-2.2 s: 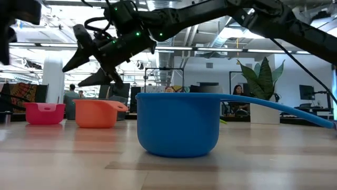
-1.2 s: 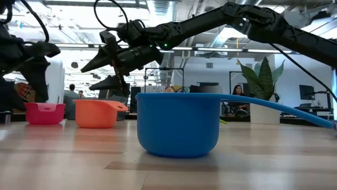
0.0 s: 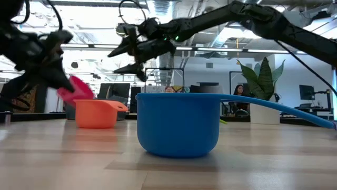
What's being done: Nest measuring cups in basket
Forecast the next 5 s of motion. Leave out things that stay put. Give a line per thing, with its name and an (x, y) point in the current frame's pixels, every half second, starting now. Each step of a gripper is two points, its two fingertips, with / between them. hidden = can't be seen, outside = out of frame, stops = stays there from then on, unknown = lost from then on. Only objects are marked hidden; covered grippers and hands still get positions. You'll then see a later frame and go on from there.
pink measuring cup: (75, 91) (96, 52) (108, 39) (110, 37) (106, 53) (101, 78) (105, 83) (105, 85) (106, 89) (106, 101) (106, 110)
robot's left gripper: (76, 87)/(76, 87) (98, 43)/(98, 43) (106, 32)/(106, 32) (97, 36)/(98, 25) (64, 42)/(66, 30) (58, 60)/(60, 51) (62, 66)/(65, 58) (66, 64)/(70, 55) stops
robot's right gripper: (108, 54)/(113, 71) (111, 36)/(117, 46) (112, 42)/(118, 48) (114, 47)/(115, 47) (98, 52)/(98, 53) (99, 80)/(99, 80) (102, 86)/(102, 85) (100, 85)/(100, 85) (99, 85)/(100, 84) (97, 83)/(99, 84) (108, 89)/(110, 90)

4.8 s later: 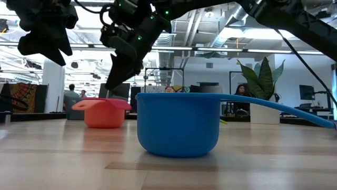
orange measuring cup: (103, 113) (103, 113) (103, 113) (103, 113) (103, 113) (103, 113) (103, 113) (105, 113) (107, 114) (110, 114) (112, 114)
robot's left gripper: (66, 63)/(71, 54) (64, 69)/(69, 61) (58, 89)/(62, 81) (69, 70)/(73, 60) (70, 59)/(72, 48) (62, 88)/(63, 84) (66, 109)/(66, 108) (83, 112)/(83, 112) (96, 112)/(96, 111) (104, 114)/(104, 114) (102, 115)/(102, 115)
robot's right gripper: (105, 88)/(108, 89) (127, 81)/(130, 84) (135, 95)/(135, 95) (141, 65)/(141, 66) (152, 42)/(152, 42) (130, 75)/(131, 76) (135, 94)/(135, 94) (138, 106)/(138, 107) (132, 111)/(132, 112) (125, 105)/(125, 105) (128, 107)/(128, 107)

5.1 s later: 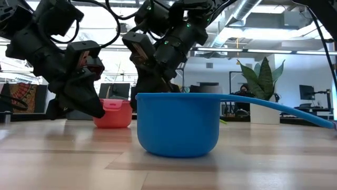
blue measuring cup: (187, 123) (187, 123) (187, 123) (187, 123) (187, 123) (187, 123) (188, 123) (189, 123) (173, 104) (147, 74) (128, 59)
robot's left gripper: (101, 115)/(102, 115) (90, 106)/(91, 105) (87, 46)/(87, 46) (81, 21)/(81, 21) outside (79, 8)/(79, 8) (81, 15)/(79, 12) (83, 20)/(78, 12) (84, 21)/(80, 14) (84, 21)/(80, 14) (81, 35)/(78, 29)
robot's right gripper: (130, 105)/(130, 105) (145, 70)/(145, 71) (188, 44)/(189, 44) (235, 8)/(238, 12) (192, 40)/(216, 62) (176, 92)/(198, 102) (186, 95)/(201, 102) (190, 109)/(205, 115) (192, 123)/(199, 125) (176, 107)/(178, 107) (126, 54)/(127, 54)

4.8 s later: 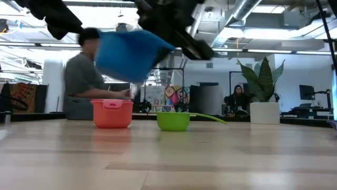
blue measuring cup: (132, 56) (124, 64) (116, 73) (113, 80) (116, 82) (117, 83) (119, 84) (117, 82) (112, 78) (110, 82) (111, 102)
robot's left gripper: (84, 30)/(81, 24) (79, 40)/(77, 35) (79, 41)/(77, 35) (80, 41)/(79, 36) (81, 41)/(80, 36) stops
robot's right gripper: (139, 70)/(140, 71) (118, 50)/(118, 51) (116, 78)/(116, 79) (126, 85)/(126, 86) (127, 86)/(127, 86) (129, 88)/(130, 88) (131, 89)/(131, 89) (130, 89)/(131, 90) (122, 85)/(125, 86) (121, 84)/(126, 87) (119, 83)/(130, 89)

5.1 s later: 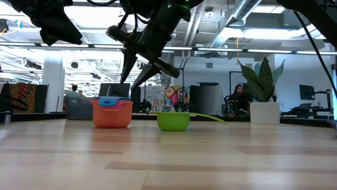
pink measuring cup: (113, 110) (113, 110) (113, 110) (113, 110) (112, 110) (110, 110) (106, 110) stops
orange measuring cup: (112, 114) (112, 114) (112, 114) (112, 114) (112, 114) (110, 113) (105, 113) stops
robot's left gripper: (83, 41)/(82, 36) (71, 59)/(70, 54) (80, 89)/(79, 83) (87, 109)/(88, 103) (96, 109)/(98, 104) (98, 110)/(100, 106) (90, 92)/(91, 86) (100, 52)/(101, 45) (118, 24)/(118, 16) (129, 16)/(129, 9) (140, 29)/(141, 22)
robot's right gripper: (119, 83)/(131, 90) (138, 76)/(148, 80) (132, 94)/(138, 97) (132, 94)/(137, 96) (123, 101)/(128, 103) (120, 104)/(125, 106) (149, 85)/(153, 87) (185, 51)/(188, 53) (203, 18)/(205, 21) outside outside

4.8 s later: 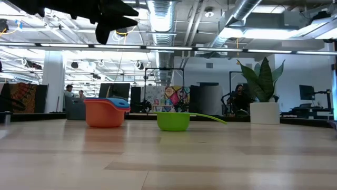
yellow measuring cup: hidden hidden hidden hidden hidden (225, 11) (196, 2) (194, 2) hidden hidden hidden
robot's left gripper: (137, 22)/(138, 15) (142, 38)/(143, 32) (141, 44)/(143, 38) (141, 45)/(143, 39) (141, 43)/(143, 36) (141, 36)/(140, 28) (149, 6)/(146, 1) (183, 7)/(179, 2) (183, 13)/(182, 12) outside outside
robot's right gripper: outside outside outside outside outside (225, 15)/(225, 17) outside outside outside outside outside

